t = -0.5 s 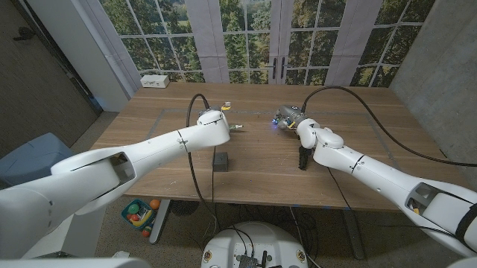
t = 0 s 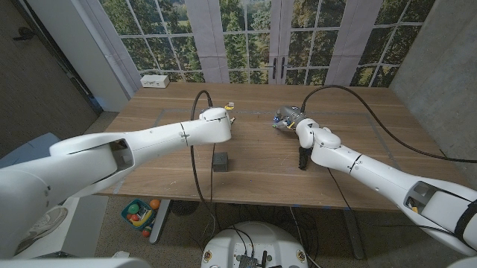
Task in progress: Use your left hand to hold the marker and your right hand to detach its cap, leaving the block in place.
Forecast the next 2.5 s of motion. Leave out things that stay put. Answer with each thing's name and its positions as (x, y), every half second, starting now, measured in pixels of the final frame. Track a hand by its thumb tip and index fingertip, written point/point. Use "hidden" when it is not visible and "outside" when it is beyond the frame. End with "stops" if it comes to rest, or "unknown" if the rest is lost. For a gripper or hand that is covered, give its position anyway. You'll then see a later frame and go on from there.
left robot hand: (231, 121)/(228, 119) (233, 118)/(227, 114) (235, 114)/(226, 108) (236, 110)/(226, 103) (236, 102)/(229, 95) (236, 95)/(232, 88)
right robot hand: (273, 126)/(275, 120) (273, 120)/(275, 113) (273, 115)/(275, 107) (274, 110)/(276, 101) (281, 108)/(281, 96) (287, 106)/(286, 92)

